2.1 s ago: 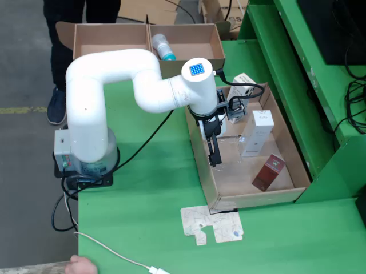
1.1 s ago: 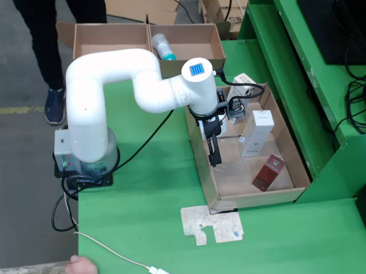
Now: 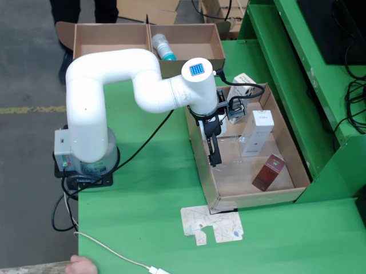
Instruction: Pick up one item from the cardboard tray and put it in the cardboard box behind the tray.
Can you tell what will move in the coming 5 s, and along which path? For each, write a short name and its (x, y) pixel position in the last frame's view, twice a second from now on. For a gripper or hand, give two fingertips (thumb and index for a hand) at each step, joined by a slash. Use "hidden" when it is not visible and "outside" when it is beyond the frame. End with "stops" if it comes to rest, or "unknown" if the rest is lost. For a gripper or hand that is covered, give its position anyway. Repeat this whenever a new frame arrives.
black robot gripper: (213, 166)/(205, 103) (213, 166)/(205, 103) (213, 166)/(205, 103) (213, 166)/(205, 103) (213, 166)/(205, 103) (213, 166)/(205, 103) (213, 166)/(205, 103) (214, 167)/(205, 104) (217, 170)/(206, 107) (224, 173)/(209, 109) (231, 175)/(214, 112)
human hand on the left: (72, 259)/(66, 270) (72, 259)/(66, 270) (72, 259)/(66, 270) (72, 259)/(66, 270) (67, 262)/(70, 269) (62, 266)/(74, 268) outside outside outside outside outside

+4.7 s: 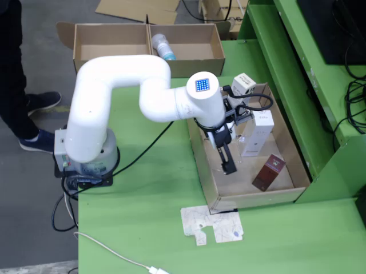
black robot gripper: (227, 174)/(210, 110) (234, 176)/(216, 113) (240, 179)/(220, 115) (247, 181)/(224, 117) (252, 182)/(227, 118) (255, 186)/(230, 121) (257, 189)/(233, 125) (270, 186)/(241, 122) (275, 187)/(244, 122) (283, 187)/(250, 121) (292, 189)/(257, 123)

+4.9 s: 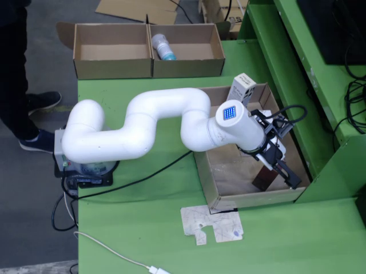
black robot gripper: (292, 188)/(257, 123) (292, 192)/(258, 125) (292, 195)/(258, 128) (281, 187)/(249, 122) (272, 181)/(241, 117) (270, 184)/(241, 120) (273, 186)/(243, 120) (275, 185)/(245, 120) (279, 185)/(249, 119) (282, 189)/(253, 122) (283, 193)/(255, 124)

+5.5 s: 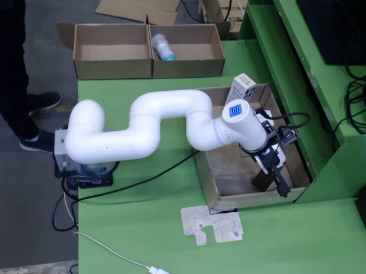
black robot gripper: (284, 196)/(257, 127) (274, 192)/(248, 124) (266, 188)/(241, 121) stops
human hand on the right: outside outside outside (94, 25)/(108, 35) (102, 94)/(126, 99) (151, 79)/(168, 97) (188, 71)/(209, 93) outside outside outside outside

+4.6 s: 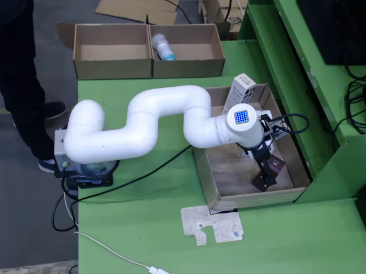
black robot gripper: (266, 188)/(241, 121) (266, 188)/(241, 121) (266, 186)/(240, 120) (262, 183)/(235, 116) (262, 181)/(234, 113) (263, 181)/(235, 113) (264, 182)/(237, 114) (265, 185)/(239, 117) (270, 188)/(245, 121) (278, 190)/(253, 122) (285, 194)/(260, 123)

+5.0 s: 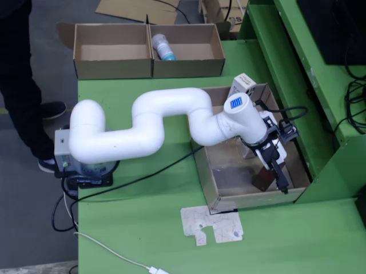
black robot gripper: (285, 194)/(260, 123) (286, 195)/(260, 124) (286, 195)/(260, 124) (285, 193)/(260, 123) (284, 192)/(259, 122) (284, 190)/(258, 121) (284, 190)/(258, 121) (284, 190)/(258, 121) (283, 187)/(260, 127) (279, 179)/(264, 137) (279, 179)/(264, 137)

